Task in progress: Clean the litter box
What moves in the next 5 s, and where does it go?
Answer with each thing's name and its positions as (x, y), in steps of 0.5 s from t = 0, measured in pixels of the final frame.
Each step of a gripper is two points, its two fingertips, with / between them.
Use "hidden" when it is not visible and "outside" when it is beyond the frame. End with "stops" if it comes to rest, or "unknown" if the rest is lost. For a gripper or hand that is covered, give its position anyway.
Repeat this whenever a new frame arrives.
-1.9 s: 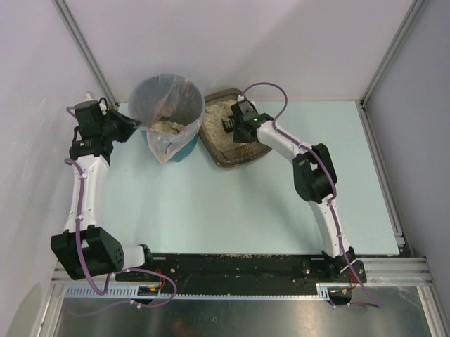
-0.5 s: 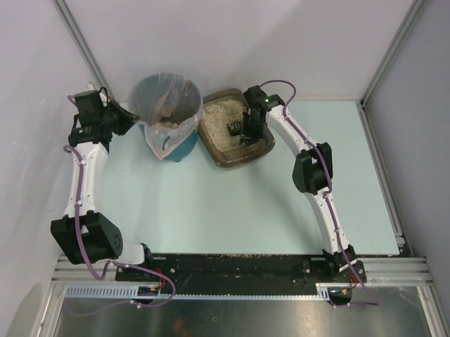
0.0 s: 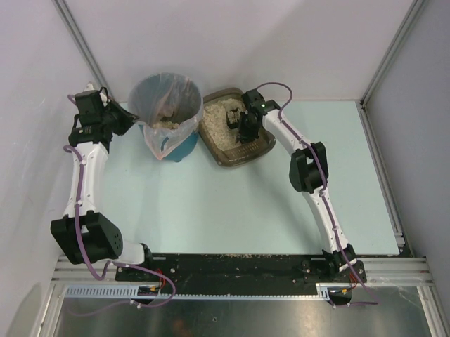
black slotted litter scoop: (236, 122) (237, 120) (237, 117) (240, 119) (241, 124) (242, 129) (243, 135) (242, 136) stops
robot's right gripper: (239, 142)/(243, 143) (234, 139)/(237, 140) (232, 143)/(234, 143) (233, 143)/(235, 145) (239, 158)/(241, 160) (241, 157)/(248, 161) (239, 148)/(251, 150) (237, 146)/(248, 148) (240, 149)/(251, 150) (246, 149)/(251, 149) (249, 149)/(253, 149)

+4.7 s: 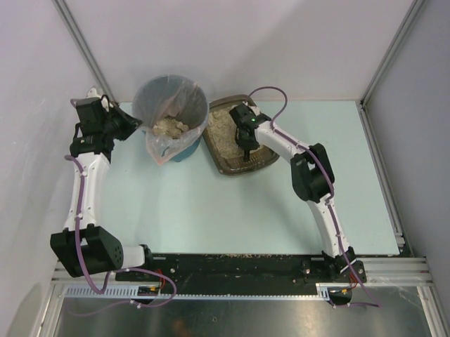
black slotted litter scoop: (243, 138) (242, 141) (240, 144) (238, 143) (246, 139) (246, 138) (247, 135) (241, 116) (222, 100) (199, 103) (184, 111)
robot's right gripper: (246, 149)/(251, 149) (248, 150)/(253, 150) (248, 155)/(253, 154) (246, 154)/(250, 152) (252, 151)/(256, 150) (251, 149)/(255, 148) (252, 150)/(257, 149) (249, 130)/(255, 129) (228, 107)/(234, 106) (211, 118)/(217, 116) (186, 129)/(190, 128)

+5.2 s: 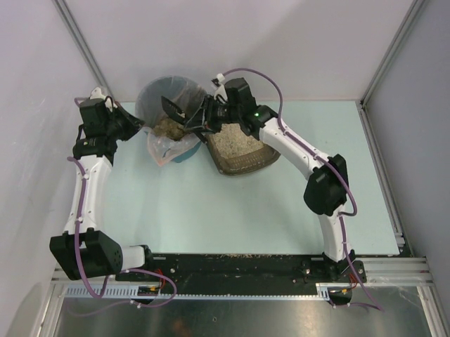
black slotted litter scoop: (179, 115) (179, 111) (184, 116) (189, 106) (195, 113) (192, 104) (202, 96) (240, 121) (246, 132) (247, 140) (247, 141)
robot's right gripper: (185, 128)/(189, 130) (185, 120)/(187, 125) (189, 123)/(189, 128) (193, 112)/(192, 118) (200, 120)/(199, 126) (193, 116)/(194, 120) (206, 109)/(209, 112) (246, 134)/(251, 136) (251, 150)/(256, 151) stops

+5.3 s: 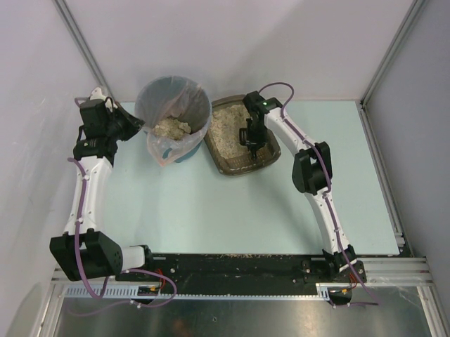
black slotted litter scoop: (247, 140) (247, 136) (245, 129) (246, 128) (246, 125) (238, 115) (233, 115) (235, 129) (233, 141) (233, 141) (241, 139)
robot's right gripper: (251, 150)/(256, 150) (250, 146)/(255, 146) (249, 140)/(254, 140) (251, 142)/(255, 141) (249, 140)/(253, 139) (241, 133)/(246, 132) (235, 132)/(240, 131) (240, 146)/(244, 145) (238, 153)/(245, 151) (242, 154)/(245, 153) (255, 152)/(259, 149)

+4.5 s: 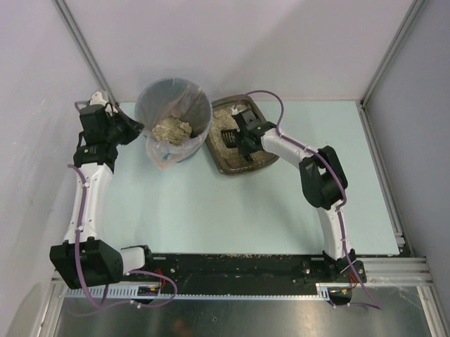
black slotted litter scoop: (233, 141) (241, 139) (240, 137) (239, 138) (237, 125) (229, 98) (183, 111) (174, 117) (181, 118) (184, 117) (188, 119)
robot's right gripper: (242, 154)/(245, 153) (255, 151)/(259, 149) (251, 150)/(255, 148) (249, 153)/(253, 151) (247, 140)/(252, 139) (240, 114)/(245, 113) (195, 128)/(200, 126) (187, 135)/(191, 135) (189, 134)/(191, 136) (190, 132)/(191, 135) (193, 132)/(194, 136)

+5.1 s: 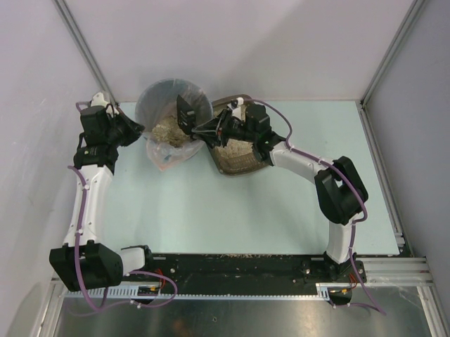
blue bin with plastic liner: (174, 122) (174, 122) (174, 122) (174, 122) (173, 118) (165, 116) stops
brown litter box: (240, 135) (240, 135) (240, 135) (240, 135) (240, 135) (240, 135) (240, 135) (241, 135) (242, 138) (246, 150) (247, 154)
black slotted litter scoop: (189, 119) (192, 123) (193, 122) (188, 99) (230, 101) (253, 114) (250, 120) (242, 131) (242, 143) (244, 155) (248, 160)
robot's left gripper: (143, 127)/(143, 127) (143, 127)/(143, 127) (143, 127)/(143, 127) (143, 127)/(143, 127) (141, 121)/(141, 121) (130, 120)/(145, 110) (151, 130)/(171, 123) (212, 158)/(232, 156) (212, 167)/(232, 162) (213, 162)/(226, 159) (216, 167)/(224, 167)
robot's right gripper: (193, 131)/(194, 135) (194, 132)/(195, 136) (196, 134)/(197, 138) (193, 121)/(195, 125) (231, 117)/(235, 118) (259, 134)/(264, 135) (260, 130)/(264, 130) (251, 144)/(254, 143) (250, 157)/(254, 155) (254, 170)/(258, 168) (262, 171)/(266, 169)

